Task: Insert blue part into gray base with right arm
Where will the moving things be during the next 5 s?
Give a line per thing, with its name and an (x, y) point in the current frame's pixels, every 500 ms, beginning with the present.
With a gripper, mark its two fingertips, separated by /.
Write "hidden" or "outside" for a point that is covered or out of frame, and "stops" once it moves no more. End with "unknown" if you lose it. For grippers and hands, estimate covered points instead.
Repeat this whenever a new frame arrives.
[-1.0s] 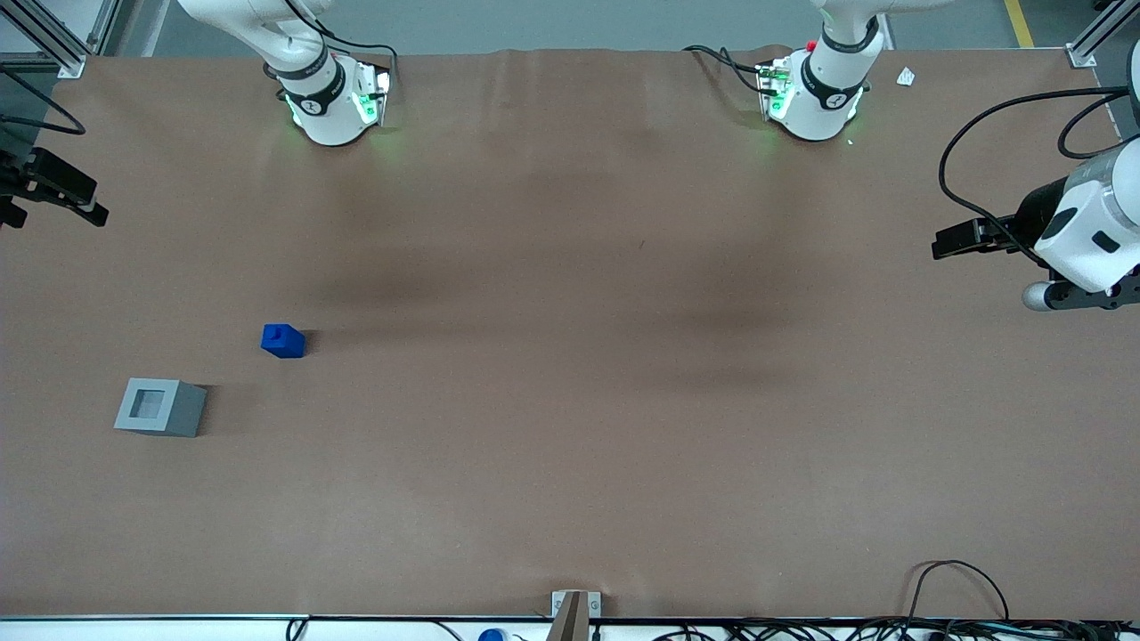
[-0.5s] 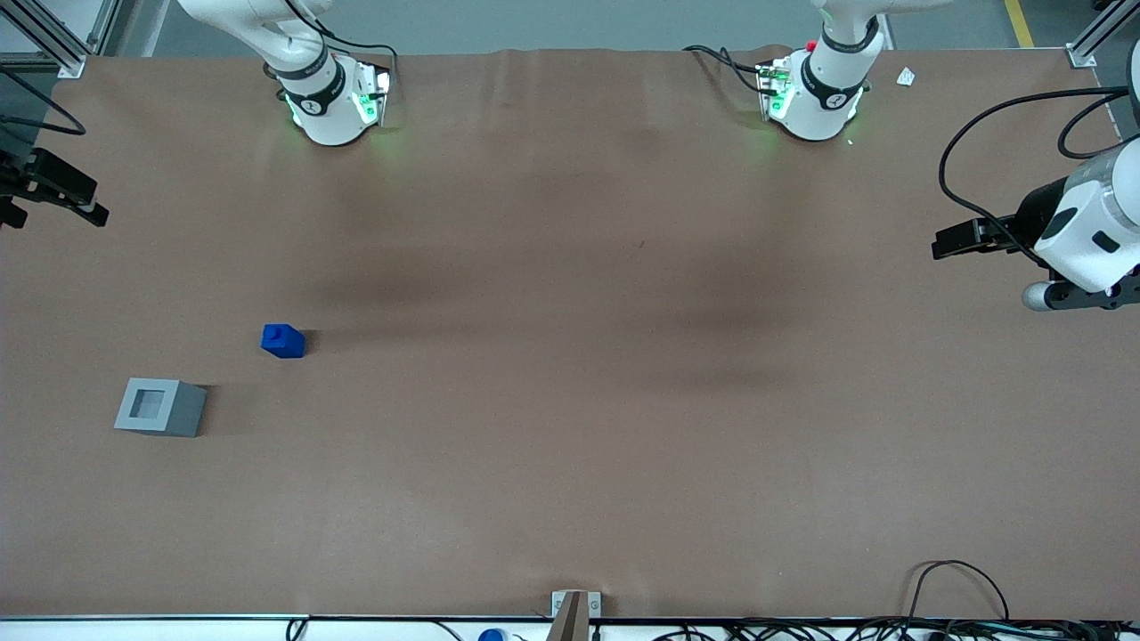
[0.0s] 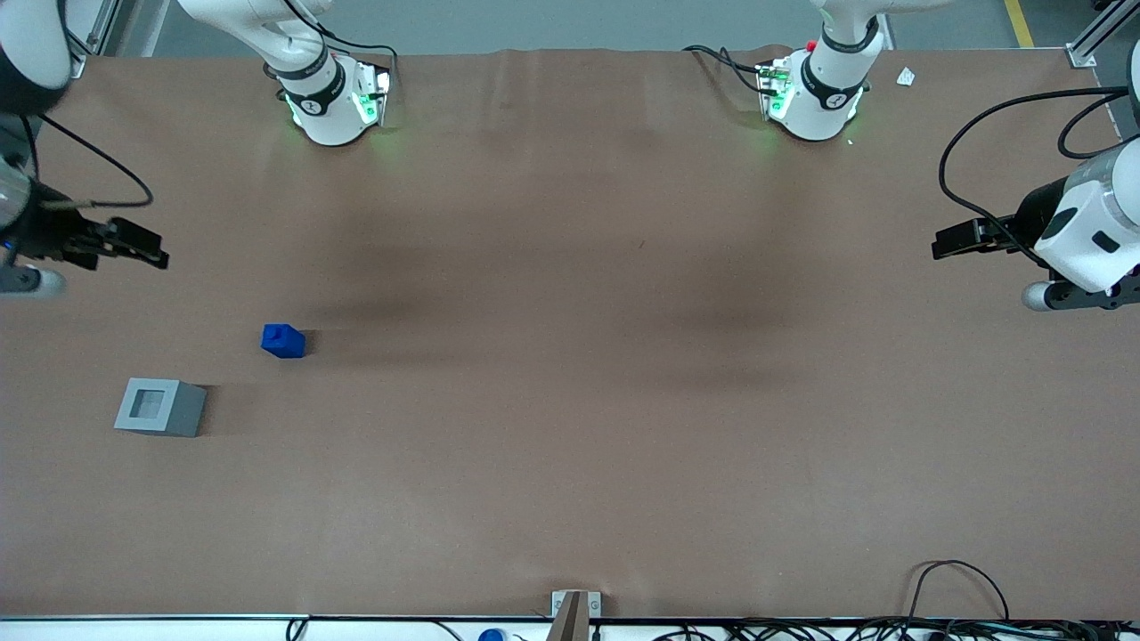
blue part: (283, 340) (283, 340) (283, 340) (283, 340) (283, 340) (282, 340) (239, 342) (177, 362) (126, 382) (121, 390) (120, 394)
gripper: (104, 266)/(167, 264) (163, 311)/(219, 310) (226, 338)/(274, 336) (246, 337)/(289, 335) (258, 340)/(296, 338) (266, 340)/(290, 339) (225, 339)/(251, 339) (158, 358)/(186, 360) (103, 376)/(132, 380) (102, 386)/(131, 389) (98, 392)/(127, 394)

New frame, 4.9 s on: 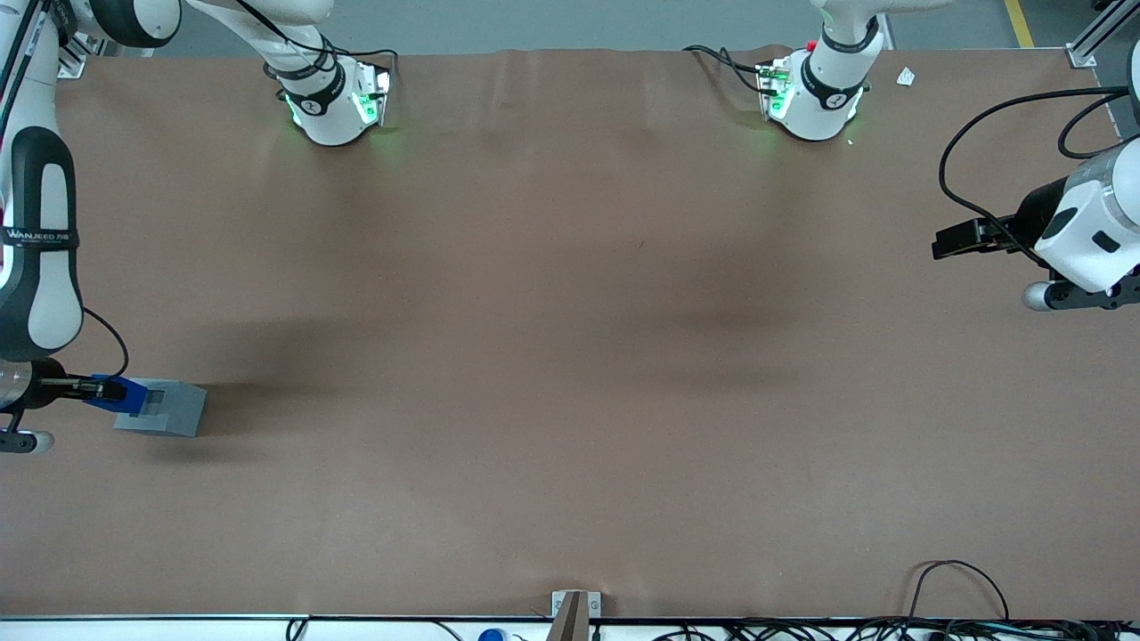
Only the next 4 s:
blue part: (118, 394) (132, 397) stops
gripper: (98, 391)/(127, 394) (110, 395)/(138, 397) (114, 399)/(142, 401) (115, 399)/(142, 401) (124, 391)/(151, 393) (115, 391)/(156, 393) (85, 409)/(143, 409) (90, 359)/(153, 358) (54, 256)/(123, 252)

